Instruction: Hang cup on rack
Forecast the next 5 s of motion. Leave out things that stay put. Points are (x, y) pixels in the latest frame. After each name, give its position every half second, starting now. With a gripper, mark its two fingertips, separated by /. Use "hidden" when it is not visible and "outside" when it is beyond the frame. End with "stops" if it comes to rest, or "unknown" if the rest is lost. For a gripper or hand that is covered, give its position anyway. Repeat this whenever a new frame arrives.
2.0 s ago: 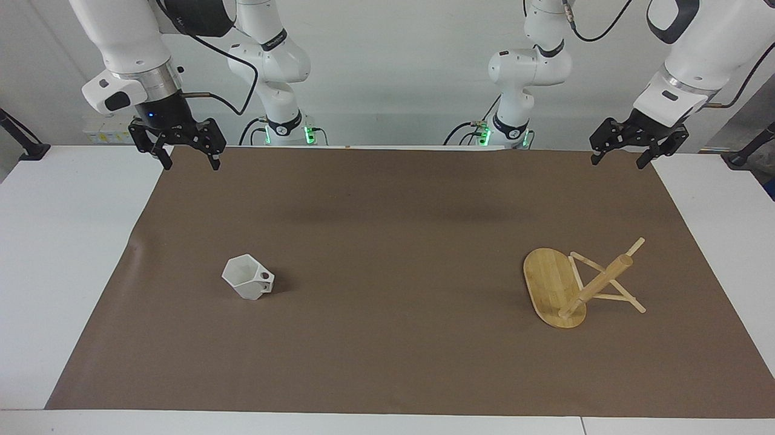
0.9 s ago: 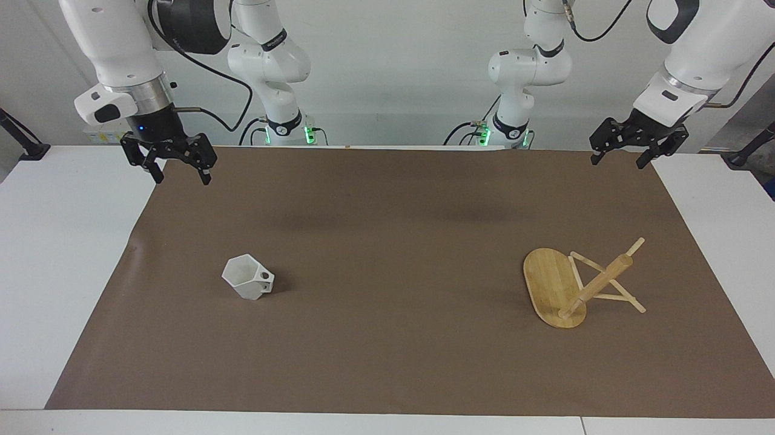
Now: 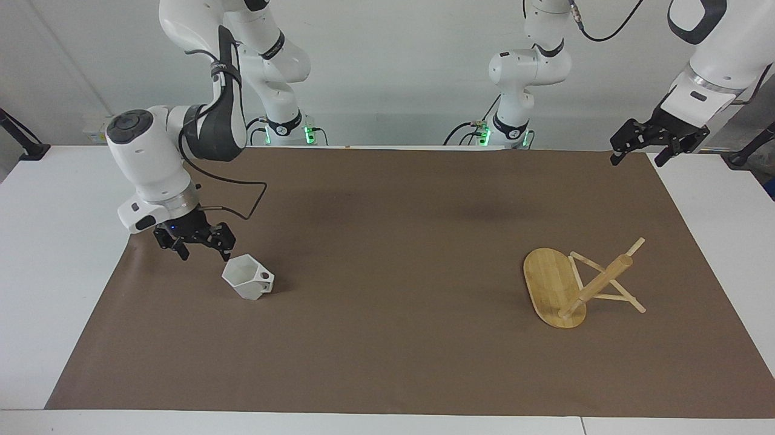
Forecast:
white hexagonal cup: (248, 277) (248, 277) (248, 277) (249, 277) (257, 275) (287, 259) (334, 227) (399, 183) (459, 150) (497, 134) (499, 134)
robot's left gripper: (617, 161)/(659, 161) (627, 161)/(668, 160) (601, 160)/(644, 162) (599, 152)/(644, 155) (604, 152)/(648, 154) (606, 152)/(650, 154) (605, 152)/(649, 154) (607, 152)/(650, 154) (599, 151)/(639, 157) (606, 150)/(646, 161) (601, 148)/(643, 168)
robot's right gripper: (188, 258)/(226, 259) (201, 269)/(237, 271) (205, 271)/(238, 275) (225, 276)/(237, 277) (231, 276)/(232, 276) (256, 265)/(258, 265) (307, 235)/(308, 234) (384, 195)/(385, 194) (438, 166)/(439, 165) (472, 148)/(473, 147) (473, 149)/(474, 148)

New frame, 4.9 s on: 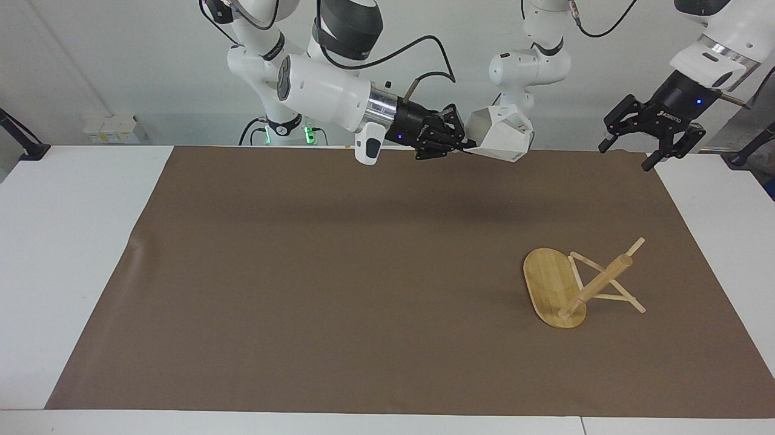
white hexagonal cup: (500, 133) (498, 137) (496, 139) (495, 140) (494, 141) (494, 141) (494, 141) (494, 141) (495, 142) (501, 152) (523, 173)
robot's left gripper: (604, 150)/(645, 166) (582, 143)/(620, 172) (535, 136)/(558, 170) (518, 134)/(536, 166) (502, 138)/(520, 170) (499, 136)/(517, 167) (494, 139)/(511, 167) (494, 143)/(508, 167) (493, 145)/(509, 169) (502, 152)/(521, 175) (517, 167)/(542, 188)
robot's right gripper: (473, 149)/(474, 147) (471, 151)/(472, 150) (469, 154)/(470, 153) (469, 154)/(470, 153) (469, 154)/(470, 153) (468, 155)/(470, 154) (470, 154)/(471, 153) (470, 154)/(471, 153) (466, 158)/(472, 153) (452, 166)/(479, 143) (400, 203)/(432, 183)

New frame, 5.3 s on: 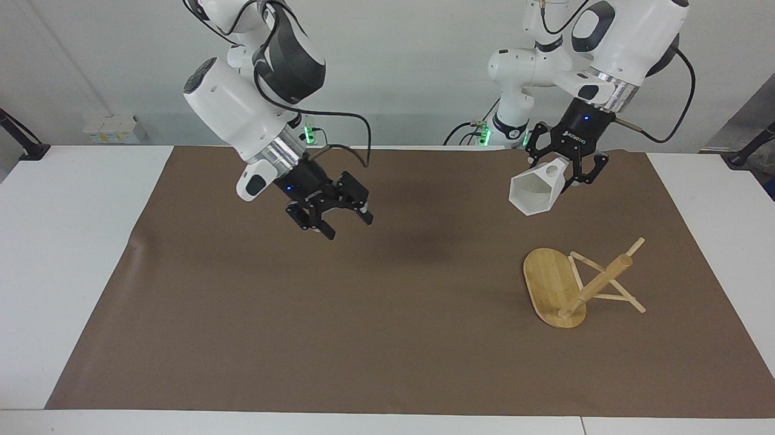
white hexagonal cup: (538, 187) (544, 202) (543, 235) (553, 255) (559, 265) (572, 271) (577, 272) (578, 276) (579, 284) stops
robot's left gripper: (530, 176)/(561, 192) (532, 189)/(563, 203) (529, 220)/(560, 231) (537, 241)/(568, 252) (541, 251)/(572, 261) (551, 259)/(580, 264) (552, 260)/(580, 263) (550, 258)/(585, 261) (573, 223)/(611, 227) (582, 164)/(626, 167) (593, 148)/(638, 151)
robot's right gripper: (334, 236)/(369, 222) (239, 253)/(281, 250) (195, 234)/(236, 234) (193, 213)/(234, 213) (175, 192)/(217, 194) (171, 167)/(213, 169) (175, 166)/(218, 168) (171, 169)/(213, 171) stops

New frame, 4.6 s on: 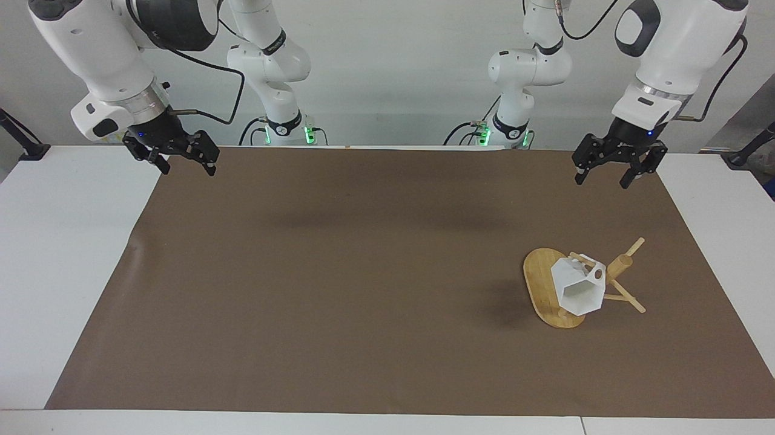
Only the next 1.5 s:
robot's left gripper: (583, 161)/(627, 164) (594, 148)/(640, 150) (596, 152)/(642, 153) (597, 155)/(642, 156)

